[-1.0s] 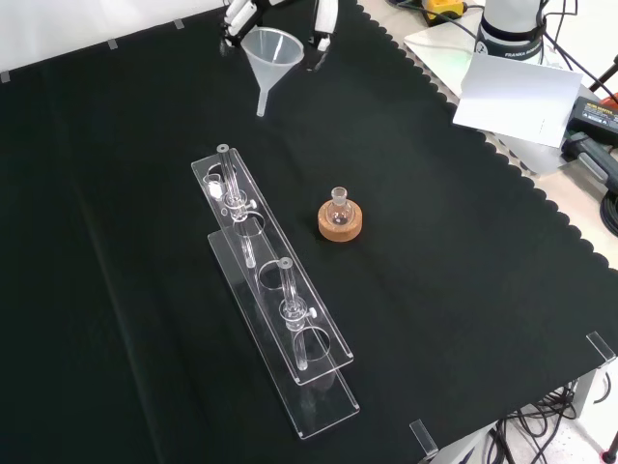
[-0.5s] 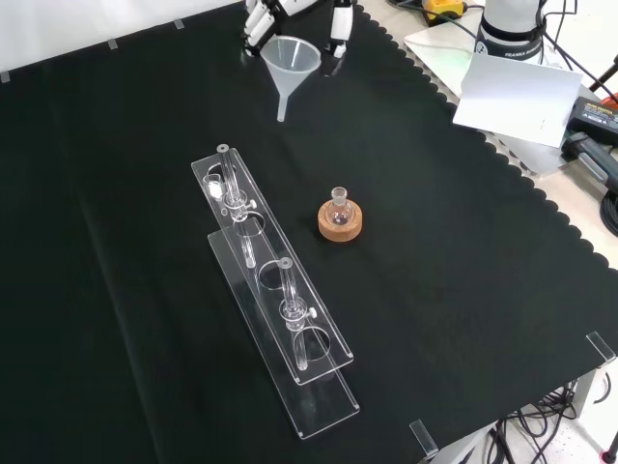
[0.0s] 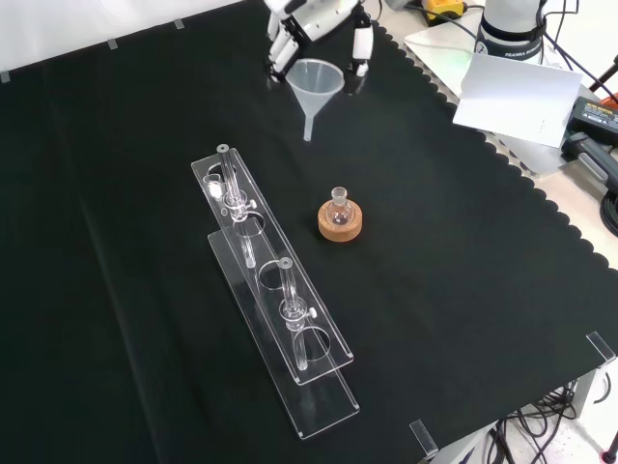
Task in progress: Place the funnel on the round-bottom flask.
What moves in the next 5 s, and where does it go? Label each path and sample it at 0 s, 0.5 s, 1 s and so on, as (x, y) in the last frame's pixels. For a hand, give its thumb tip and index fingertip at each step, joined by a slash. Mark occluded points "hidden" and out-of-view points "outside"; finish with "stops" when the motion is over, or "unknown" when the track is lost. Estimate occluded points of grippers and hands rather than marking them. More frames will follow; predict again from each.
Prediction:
translucent plastic funnel: (314, 89) (323, 106) (331, 122) (340, 139) (342, 143) (343, 148) (342, 152) (342, 157) (342, 160) (340, 162) (338, 164)
white five-fingered robot hand: (351, 90)/(273, 82) (359, 105)/(283, 102) (367, 121)/(292, 122) (375, 136)/(301, 142) (376, 141)/(304, 147) (377, 145)/(305, 152) (376, 149)/(305, 157) (376, 154)/(305, 162) (376, 158)/(305, 167) (374, 160)/(303, 170) (371, 162)/(301, 172)

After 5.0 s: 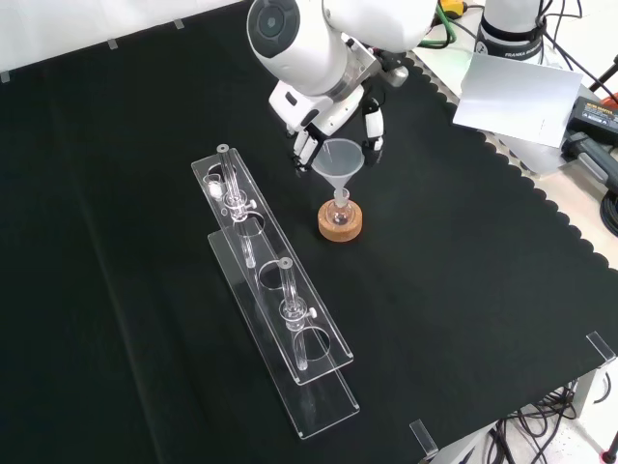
white five-fingered robot hand: (371, 162)/(301, 172) (370, 162)/(301, 172) (369, 162)/(300, 173) (373, 164)/(304, 178) (373, 165)/(305, 180) (373, 166)/(304, 183) (373, 167)/(303, 185) (372, 167)/(300, 185) (377, 167)/(300, 186) (392, 163)/(300, 183) (391, 141)/(296, 157)

